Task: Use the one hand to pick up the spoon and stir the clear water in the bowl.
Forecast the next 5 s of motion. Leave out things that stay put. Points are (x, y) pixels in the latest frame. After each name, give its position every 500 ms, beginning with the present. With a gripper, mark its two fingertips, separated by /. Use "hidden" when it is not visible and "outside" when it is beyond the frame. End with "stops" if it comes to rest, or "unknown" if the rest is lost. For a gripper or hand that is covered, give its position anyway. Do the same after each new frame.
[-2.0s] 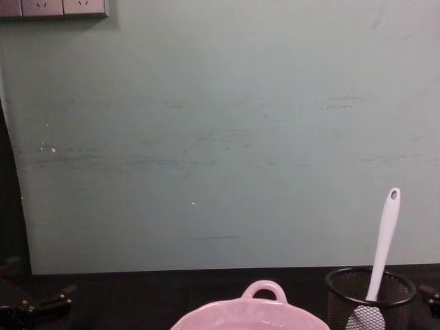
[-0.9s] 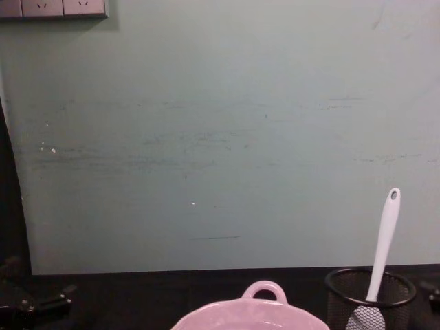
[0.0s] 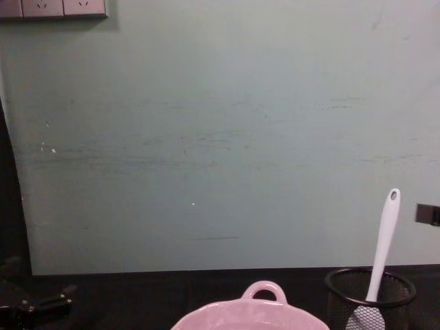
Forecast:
white silicone spatula: (376, 279) (376, 279) (376, 279) (376, 279) (376, 279) (375, 275) (386, 259) (369, 197) (313, 178) (265, 258) (235, 293)
robot's right gripper: (421, 214)/outside (375, 199)/(408, 219) (353, 204)/(386, 222) (353, 204)/(383, 220) (361, 208)/(377, 216) (369, 211)/(374, 214) (376, 193)/(381, 194) (360, 123)/(365, 124) (293, 88)/(298, 89) (239, 195)/(244, 194) (216, 223)/(220, 221)

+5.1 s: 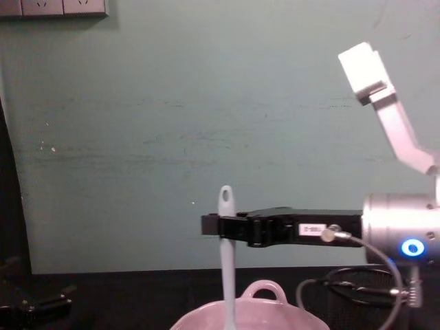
white silicone spatula: (230, 298) (238, 276) (247, 266) (245, 291) (208, 284) (234, 265) (260, 275) (229, 280) (231, 266) (255, 266) (264, 273)
robot's right gripper: (205, 224)/(209, 222) (195, 201)/(201, 200) (224, 195)/(229, 193) (215, 229)/(221, 227) (179, 210)/(186, 209) (214, 193)/(220, 191) (236, 204)/(242, 202) (200, 216)/(205, 214) (210, 191)/(216, 190) (241, 197)/(247, 195) (208, 215)/(214, 213)

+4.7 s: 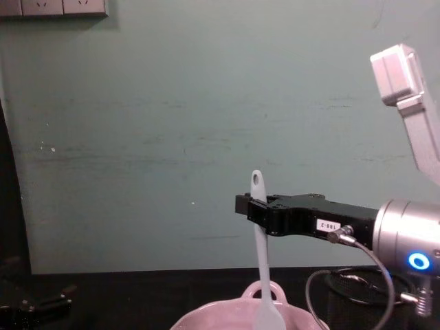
white silicone spatula: (264, 273) (265, 273) (265, 272) (262, 272) (243, 269) (223, 267) (229, 262) (259, 262) (244, 279) (209, 283) (230, 267)
robot's right gripper: (240, 203)/(246, 201) (179, 219)/(186, 218) (194, 201)/(200, 199) (242, 209)/(248, 207) (193, 226)/(200, 224) (176, 208)/(183, 207) (209, 190)/(216, 189) (245, 189)/(252, 188) (223, 206)/(229, 205) (179, 211)/(186, 210) (206, 196)/(213, 195)

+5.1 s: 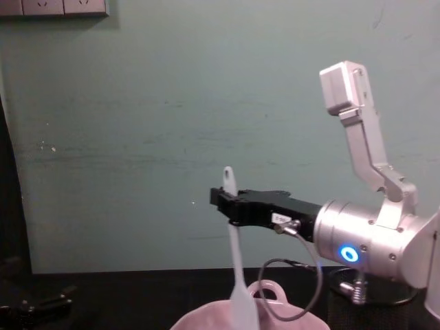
white silicone spatula: (237, 263) (272, 270) (260, 268) (248, 267) (236, 265) (276, 265) (242, 291) (201, 287) (235, 274) (260, 271) (264, 288)
robot's right gripper: (216, 194)/(222, 193) (246, 203)/(252, 201) (204, 221)/(210, 219) (174, 212)/(181, 210) (213, 196)/(219, 195) (251, 195)/(258, 194) (212, 218)/(218, 216) (175, 218)/(181, 216) (206, 196)/(213, 195) (243, 202)/(249, 200) (227, 219)/(234, 217)

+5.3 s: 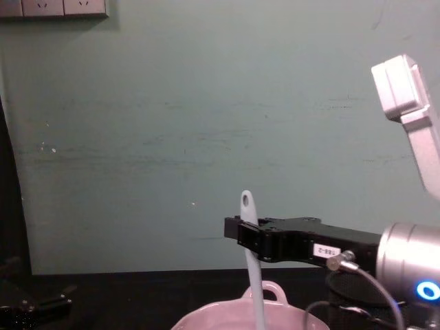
white silicone spatula: (258, 300) (280, 300) (296, 256) (327, 204) (355, 184) (366, 210) (365, 245) (368, 257) (371, 268) (372, 272) (373, 276)
robot's right gripper: (230, 227)/(236, 225) (261, 222)/(267, 221) (285, 174)/(290, 175) (326, 120)/(330, 123) (357, 111)/(361, 114) (365, 141)/(369, 144) (357, 178)/(361, 180) (358, 194)/(362, 196) (361, 203)/(365, 205) (361, 209)/(366, 210) (358, 207)/(366, 211)

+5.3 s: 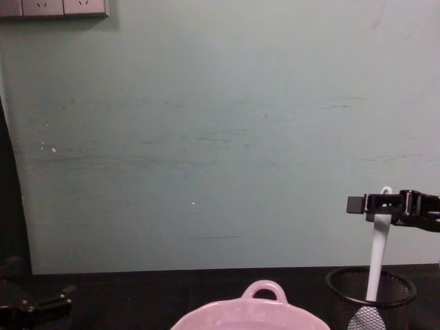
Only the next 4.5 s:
white silicone spatula: (374, 278) (379, 279) (384, 280) (388, 281) (375, 280) (369, 280) stops
robot's right gripper: (352, 205)/(369, 212) (346, 202)/(376, 214) (349, 206)/(381, 217) (365, 215)/(397, 220) (337, 202)/(369, 207) (336, 226)/(369, 225) (364, 229)/(397, 226) (439, 228)/outside outside outside

